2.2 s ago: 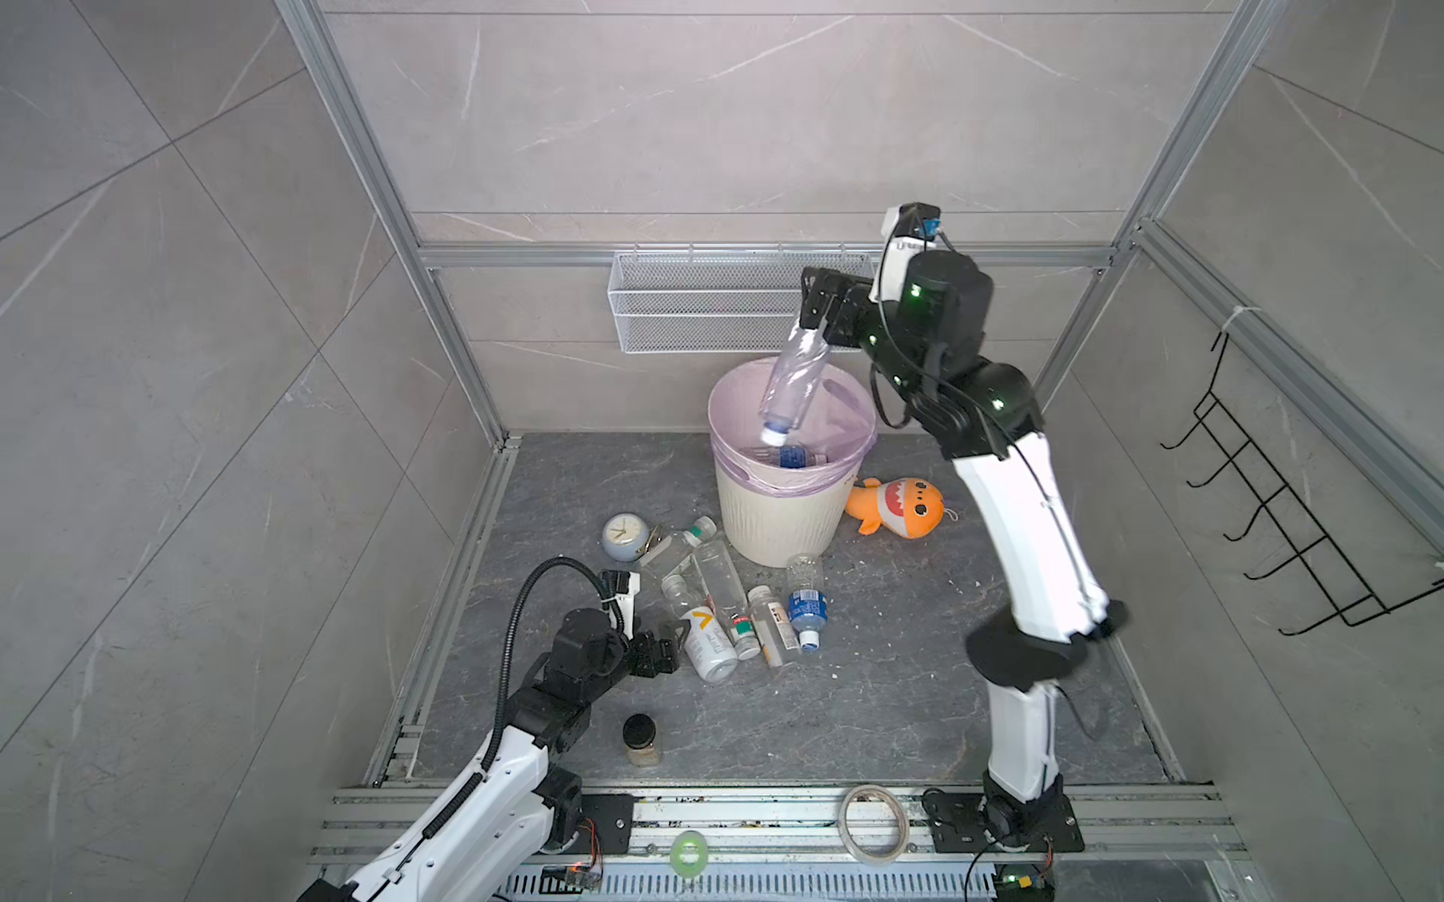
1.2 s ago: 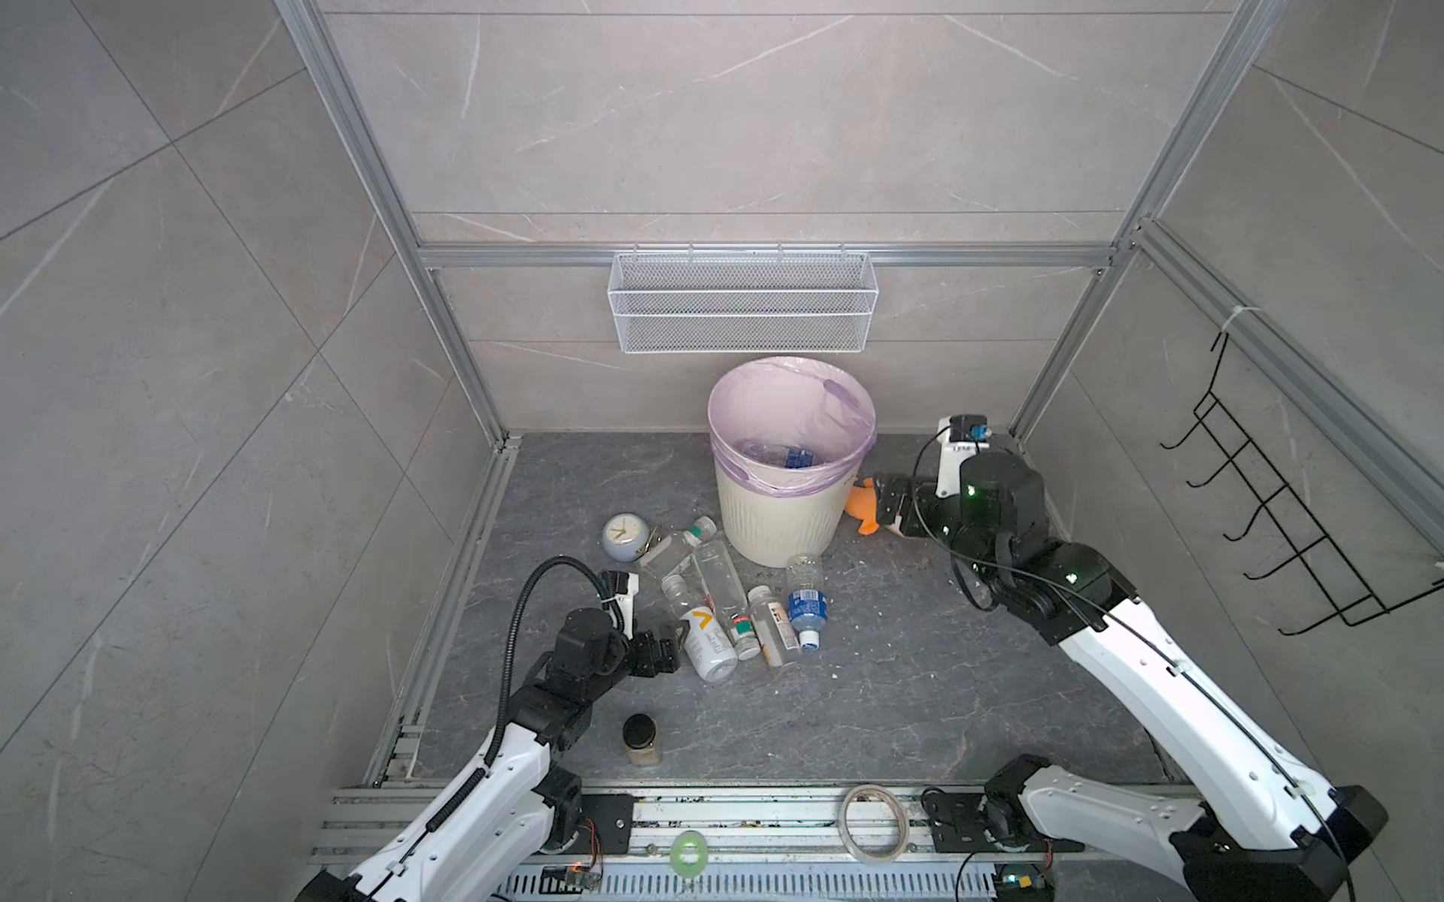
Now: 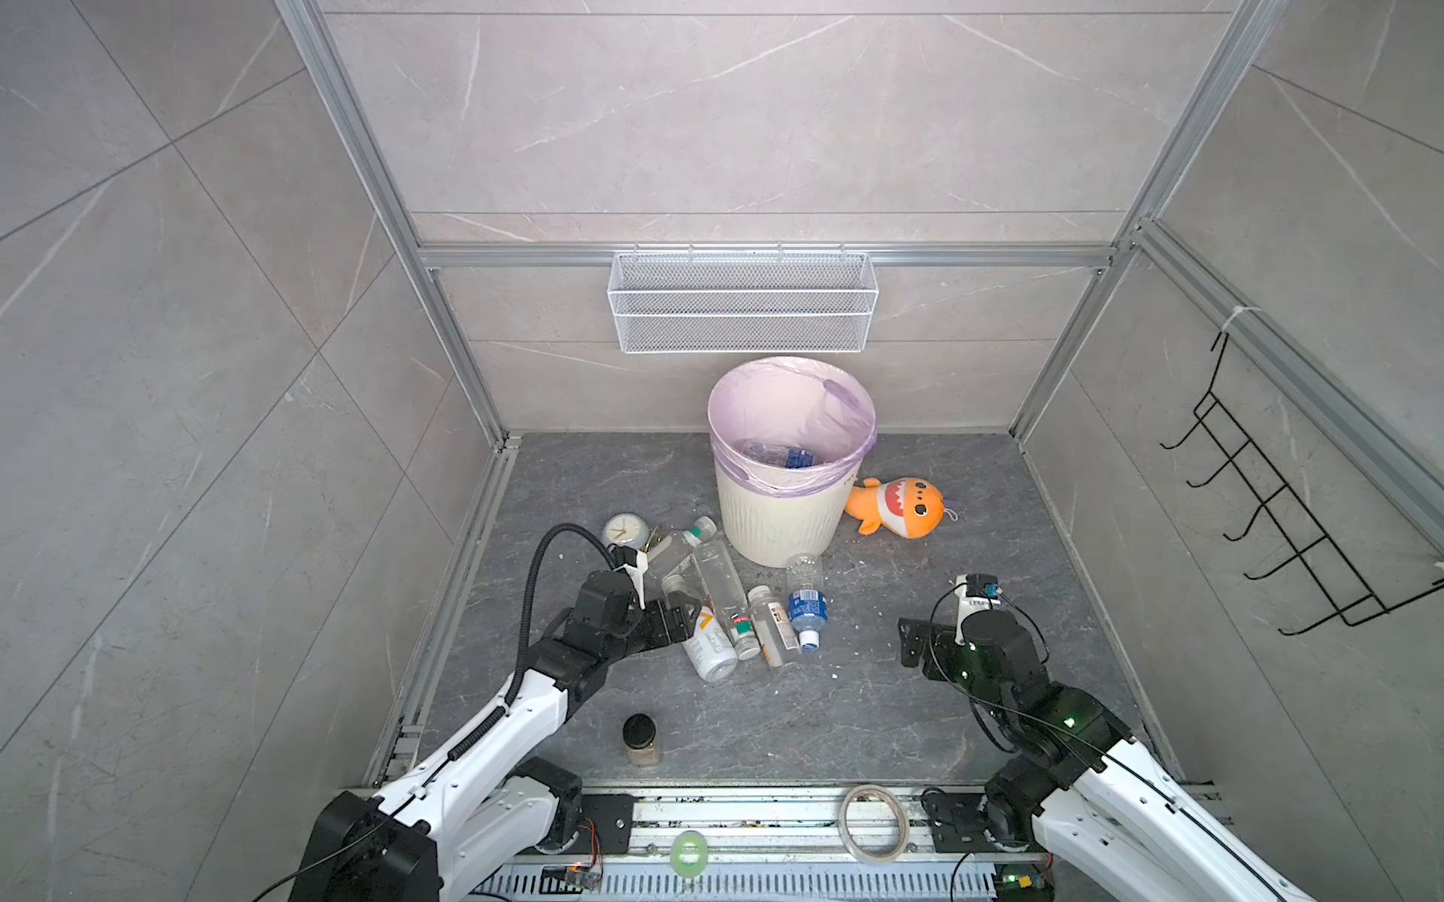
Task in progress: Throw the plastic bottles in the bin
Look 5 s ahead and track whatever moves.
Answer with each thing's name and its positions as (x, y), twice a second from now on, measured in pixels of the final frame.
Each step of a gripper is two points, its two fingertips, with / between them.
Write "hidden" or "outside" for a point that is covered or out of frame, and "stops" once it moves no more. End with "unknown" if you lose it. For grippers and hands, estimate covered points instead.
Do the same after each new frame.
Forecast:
bottle with white and yellow label: (699, 631) (699, 631) (698, 631) (692, 630) (684, 627) (679, 624) (671, 615) (668, 558) (706, 490) (770, 457) (787, 449)
left gripper: (704, 598)/(693, 636) (713, 598)/(702, 638) (713, 601)/(704, 638) (710, 604)/(702, 641) (704, 609)/(697, 645) (699, 611)/(692, 648) (689, 616)/(680, 656) (691, 574)/(674, 621) (723, 478)/(702, 528) (769, 393)/(744, 439) (742, 410)/(718, 469)

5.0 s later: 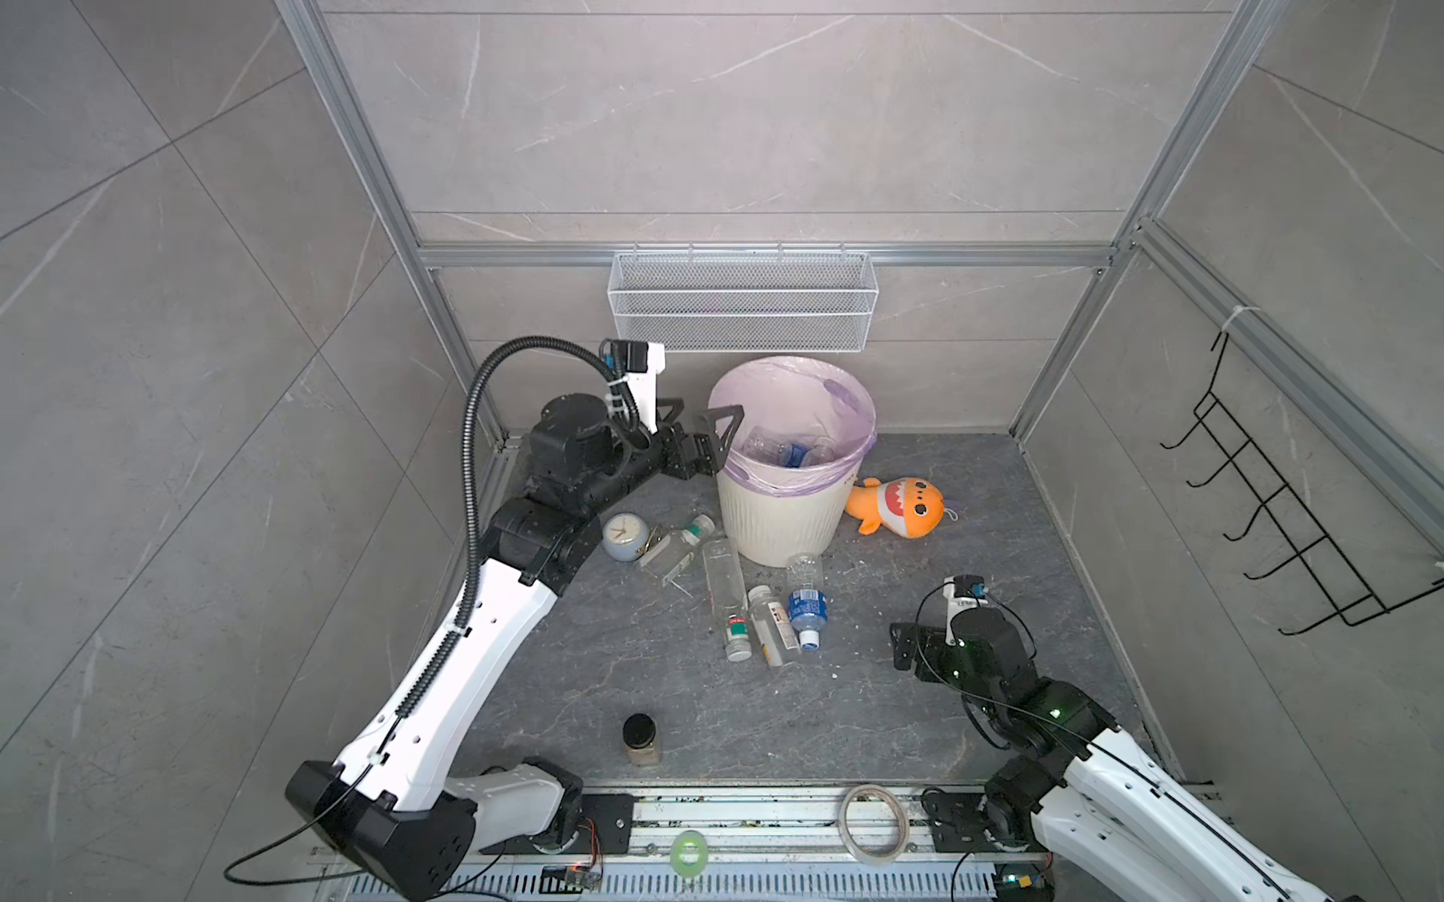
water bottle with blue label: (805, 600) (805, 600) (805, 600) (805, 600) (805, 600) (805, 600) (805, 600) (805, 600) (805, 600) (812, 604) (838, 618)
left gripper: (742, 410)/(718, 469) (712, 505)/(696, 554) (694, 585)/(683, 629) (686, 610)/(677, 657) stops
right gripper: (889, 625)/(896, 667) (864, 612)/(873, 653) (823, 597)/(832, 639) (804, 590)/(811, 628) (795, 583)/(802, 622) (787, 579)/(793, 617) (783, 577)/(790, 613) (783, 577)/(790, 613) (784, 579)/(790, 615) (791, 584)/(795, 620) (815, 602)/(821, 638)

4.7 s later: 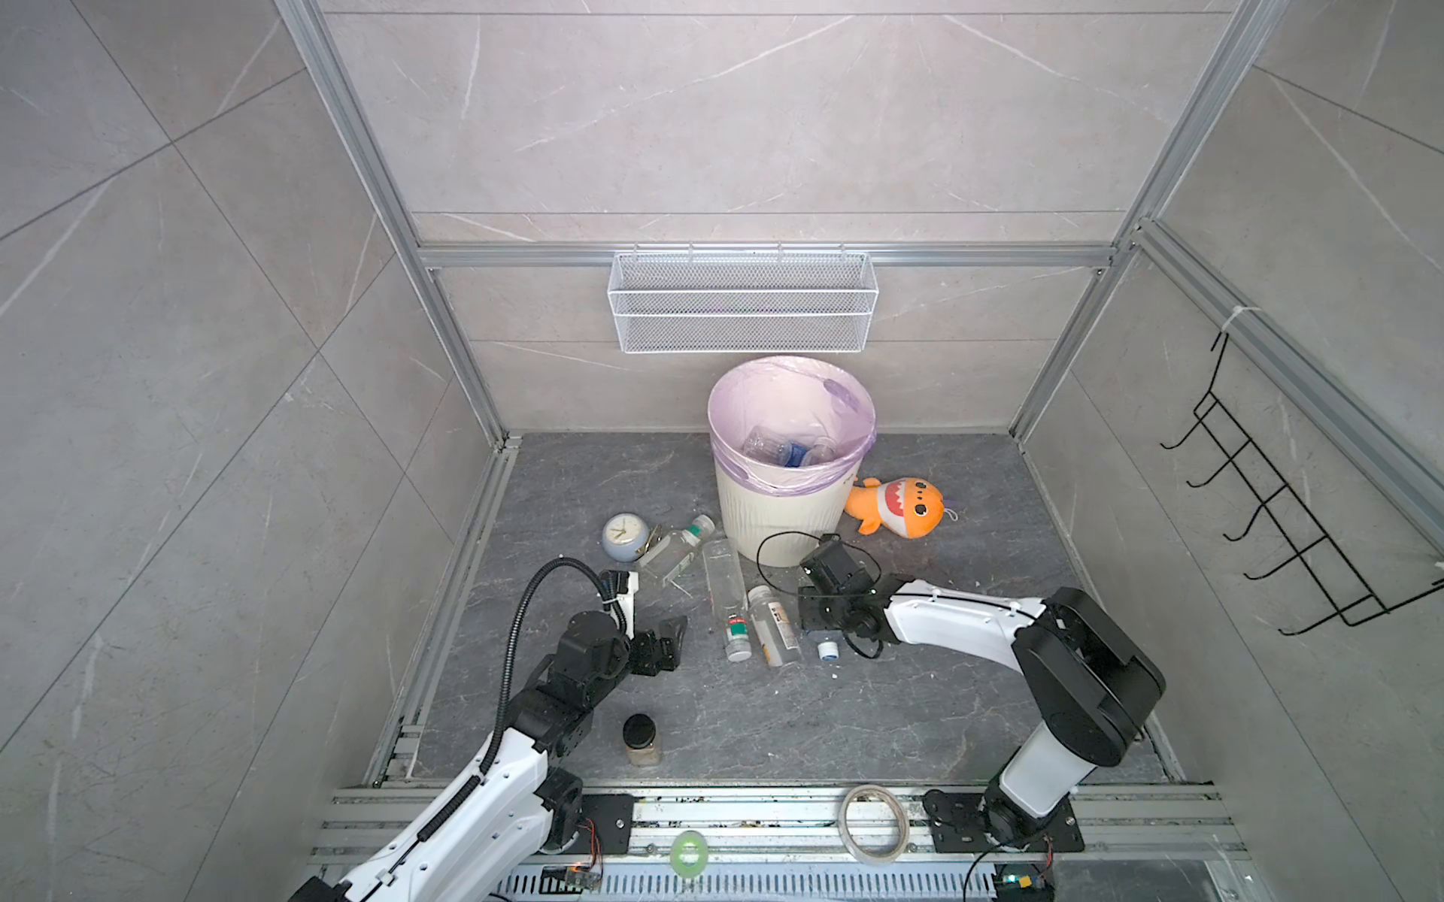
water bottle with blue label: (821, 609) (853, 626) (883, 607) (862, 418) (794, 432) (778, 446) stops
right gripper: (799, 591)/(803, 627) (829, 611)/(837, 648) (860, 598)/(871, 641) (836, 398)/(840, 447) (814, 321)/(809, 368) (839, 396)/(839, 442) (875, 518)/(879, 560) (863, 578)/(873, 619) (838, 614)/(853, 654) (807, 616)/(822, 657) (776, 619)/(791, 659)

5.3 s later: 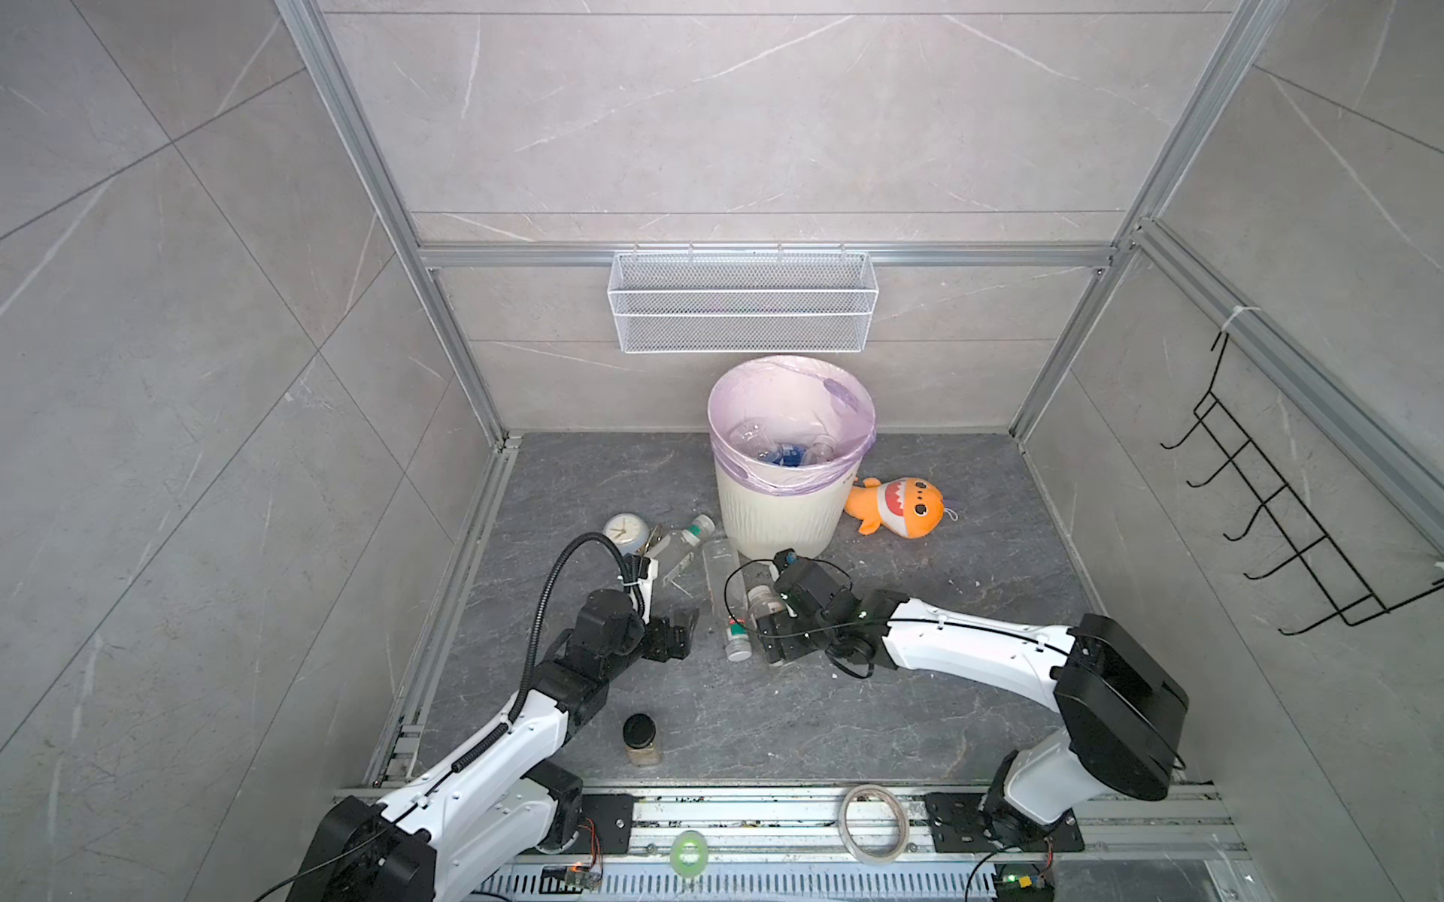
small square bottle with white cap: (774, 627) (774, 627) (774, 627) (787, 632) (818, 631) (853, 622) (871, 501) (817, 381) (774, 435) stops
right gripper: (758, 620)/(772, 661) (753, 623)/(768, 662) (755, 626)/(769, 663) (771, 634)/(784, 670) (800, 637)/(815, 676) (833, 636)/(851, 679) (839, 510)/(860, 571) (807, 322)/(805, 372) (815, 366)/(815, 414) (844, 462)/(848, 506) (874, 573)/(881, 617)

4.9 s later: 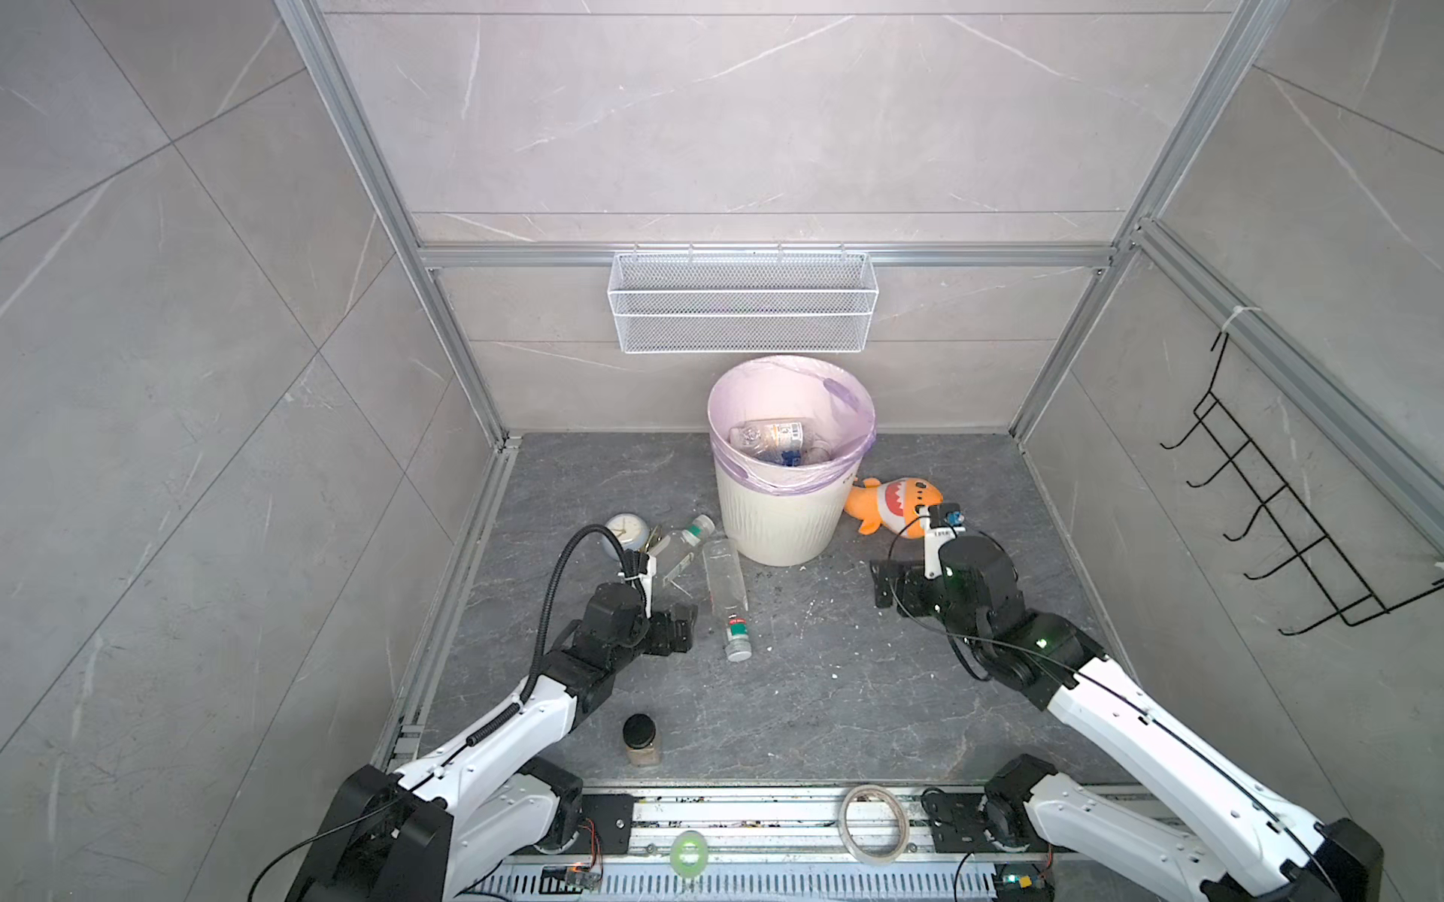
tall square bottle with green band: (726, 598) (726, 598) (726, 598) (726, 598) (726, 598) (724, 600) (720, 602) (707, 621) (698, 622) (716, 535) (751, 461)
left gripper: (699, 607)/(688, 649) (708, 582)/(697, 622) (726, 571)/(718, 611) (743, 567)/(735, 605) (746, 565)/(740, 602) (745, 571)/(740, 607) (740, 575)/(736, 611) (730, 596)/(721, 630) (720, 608)/(705, 646) (740, 520)/(719, 569) (778, 426)/(756, 472)
right gripper: (871, 564)/(878, 607) (887, 611)/(894, 656) stops

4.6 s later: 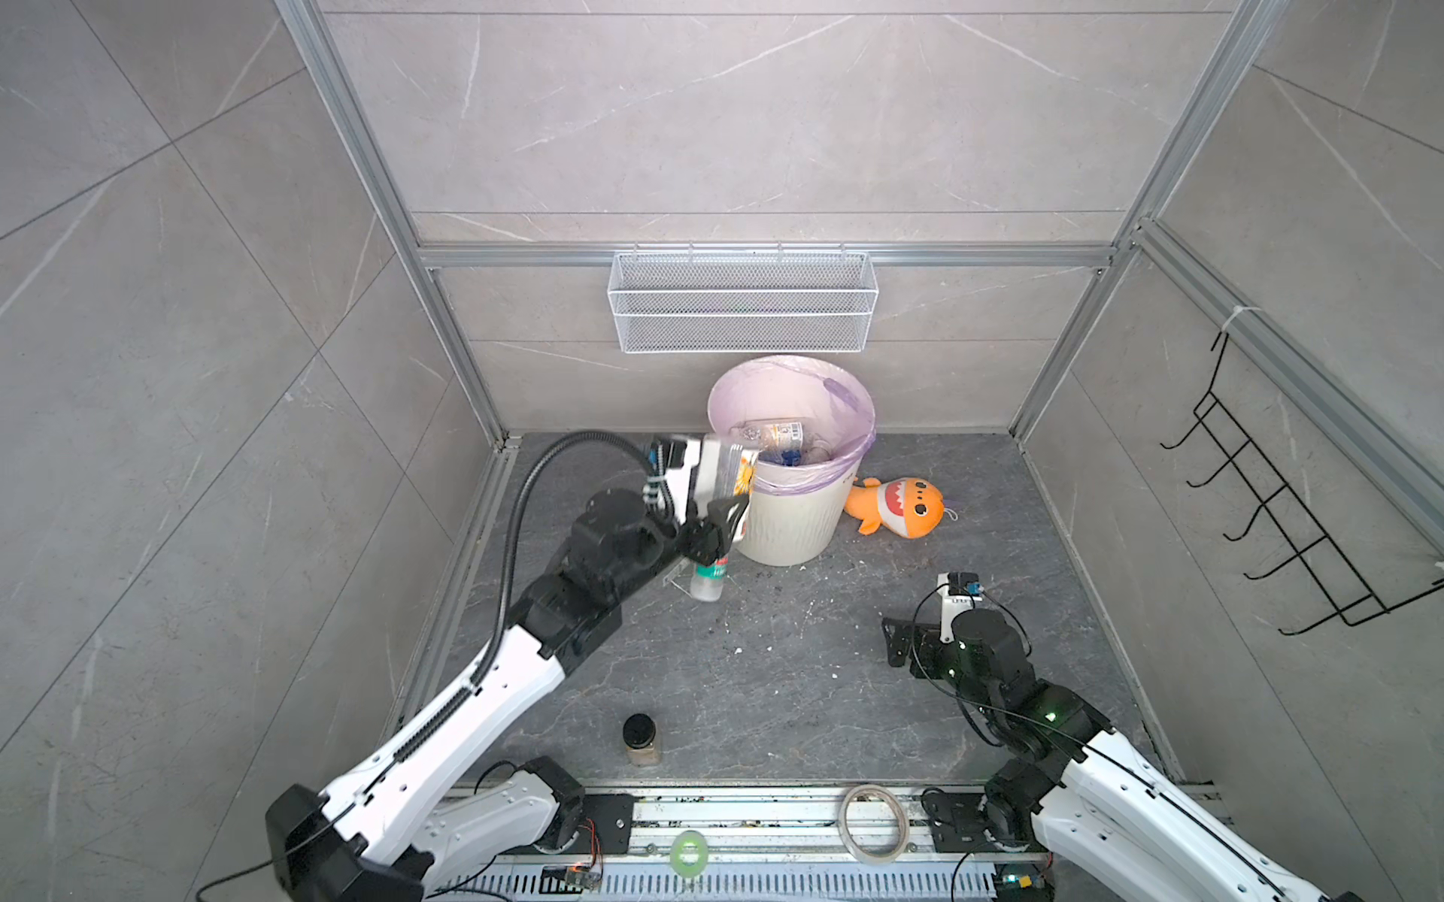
tall square bottle with green band: (720, 516) (758, 447) (776, 415) stops
left gripper: (745, 501)/(722, 552) (786, 407)/(765, 452) (792, 373)/(770, 423) (752, 411)/(734, 463) (713, 478)/(705, 517) (705, 509)/(699, 543) (706, 528)/(699, 562) (710, 534)/(703, 566) stops

